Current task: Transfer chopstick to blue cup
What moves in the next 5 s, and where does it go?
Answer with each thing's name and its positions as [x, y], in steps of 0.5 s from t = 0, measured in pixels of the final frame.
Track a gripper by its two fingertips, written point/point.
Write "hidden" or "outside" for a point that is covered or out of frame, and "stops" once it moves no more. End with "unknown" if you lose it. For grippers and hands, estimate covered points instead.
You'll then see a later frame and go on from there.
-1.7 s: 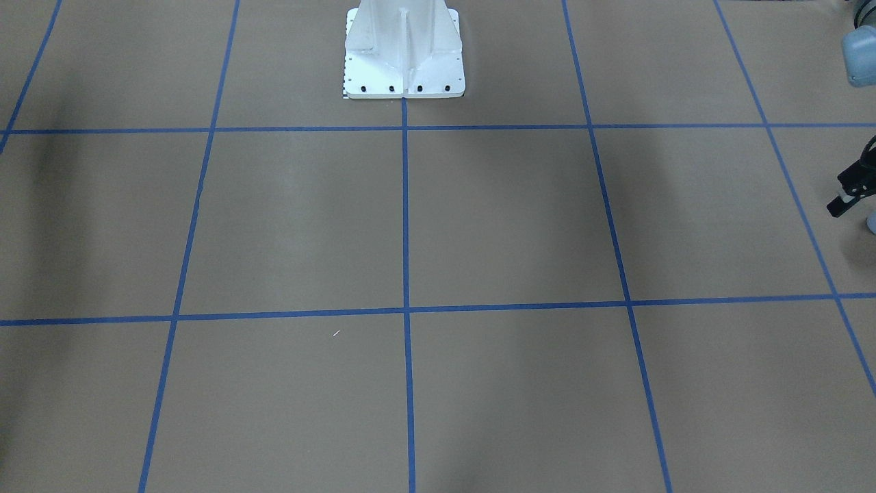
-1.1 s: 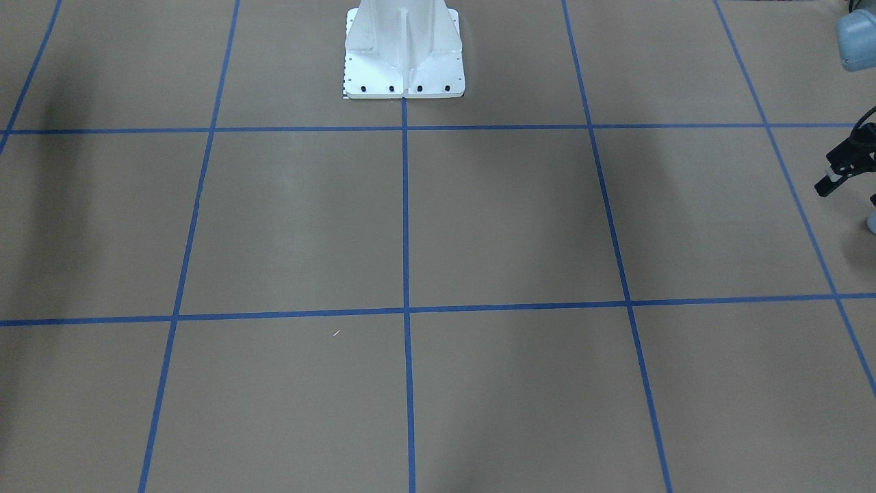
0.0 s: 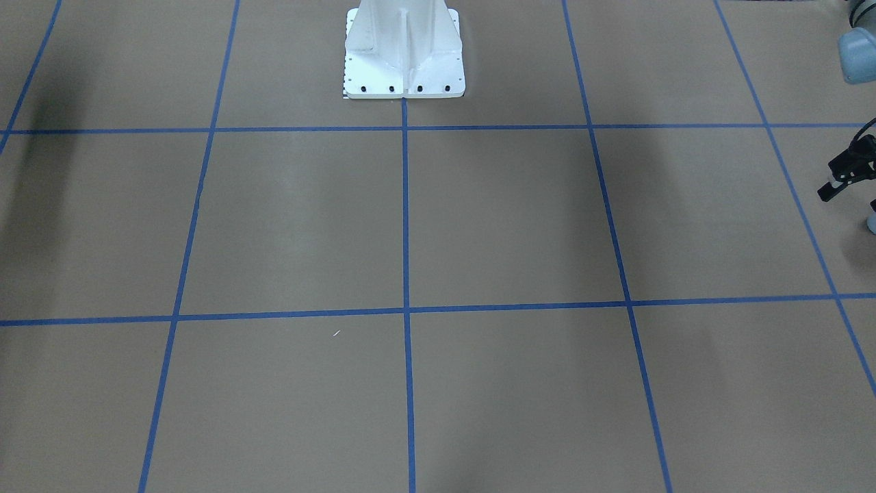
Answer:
robot's left gripper: [872, 211]/[823, 199] outside outside outside outside outside outside outside outside outside outside

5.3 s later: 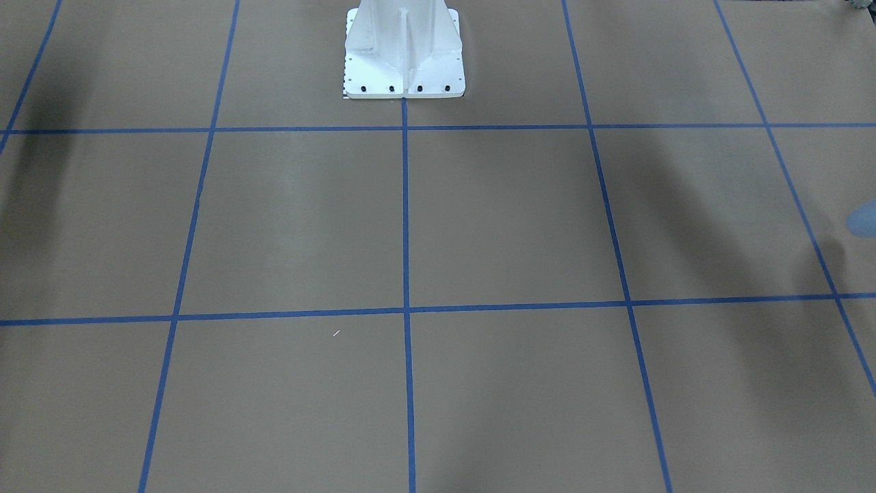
blue cup: [868, 218] [766, 223] [664, 229] [567, 242] [472, 257] [405, 267] [409, 263] stops
robot's left gripper: outside outside [723, 226]/[721, 226] [521, 245]/[519, 245] [438, 259]/[435, 259] [430, 258]/[425, 259] [430, 256]/[419, 256] [497, 232]/[447, 231] [613, 225]/[560, 224] [668, 229]/[615, 226] [665, 228]/[611, 225]

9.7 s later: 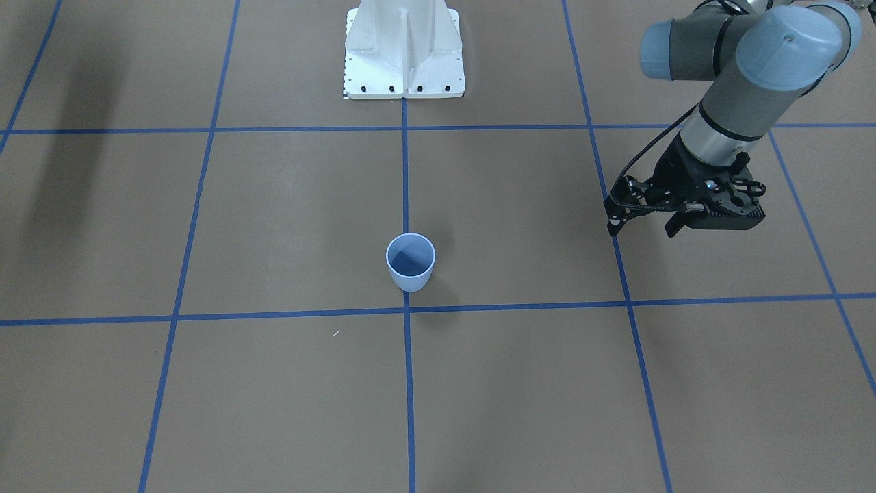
pink chopstick: hidden hidden [45, 240] [178, 242] [331, 243] [364, 230] [392, 219] [393, 218] [391, 224] [389, 229] [387, 234]
robot's left gripper: [664, 233]/[611, 231] [664, 233]/[612, 231] [674, 233]/[621, 231] [687, 238]/[634, 233] [685, 245]/[633, 241] stops
robot's right gripper: outside outside outside [184, 199]/[178, 200] [310, 183]/[304, 184] [359, 167]/[353, 168] [373, 172]/[368, 172] [375, 171]/[370, 172] [377, 180]/[371, 181] [377, 190]/[371, 191] [391, 189]/[355, 192]

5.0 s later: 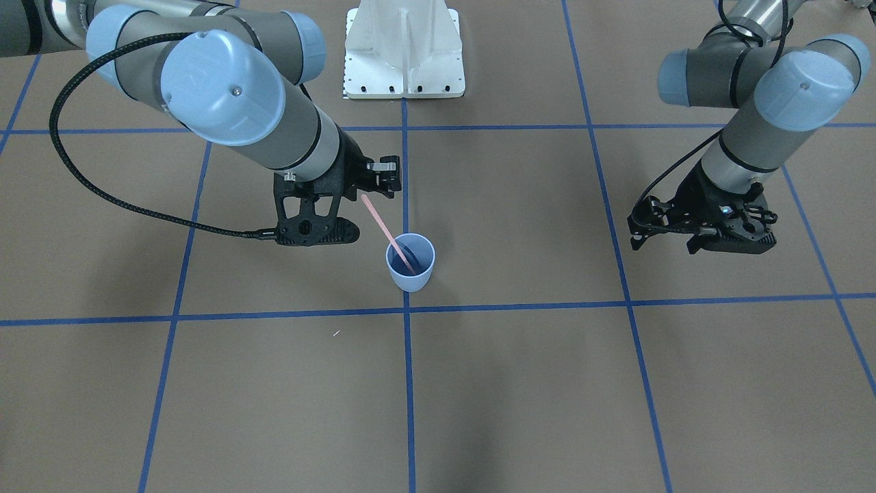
robot's left gripper: [686, 249]/[634, 245] [692, 251]/[640, 247] [726, 256]/[671, 250] [794, 252]/[738, 242] [864, 252]/[812, 236] outside/[826, 233] outside/[827, 231] outside/[835, 231] outside/[848, 228] outside/[875, 229] outside
robot's right gripper: [391, 189]/[356, 192] [307, 202]/[248, 207] [100, 233]/[36, 248] outside outside outside outside outside outside outside outside

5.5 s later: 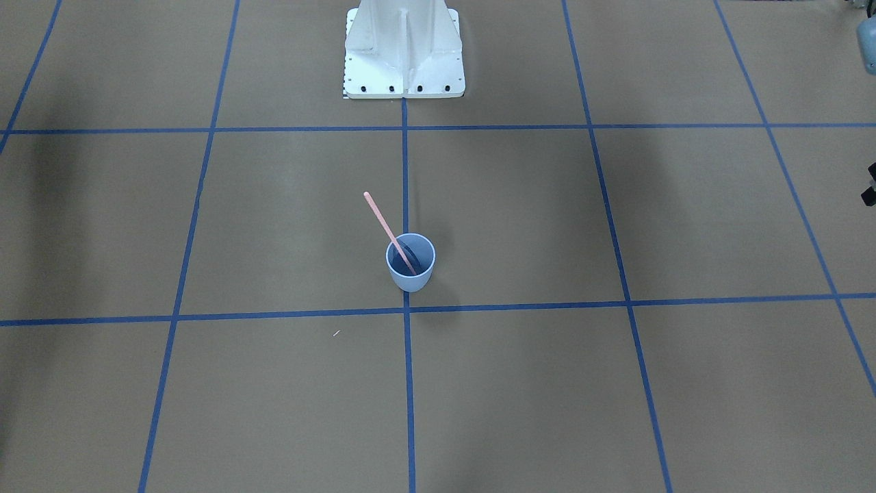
robot's left gripper: outside/[866, 203] outside/[858, 195] outside/[855, 182] outside/[854, 175] outside/[855, 175] outside/[861, 180] outside/[865, 180] outside/[859, 175] outside/[855, 170] stops

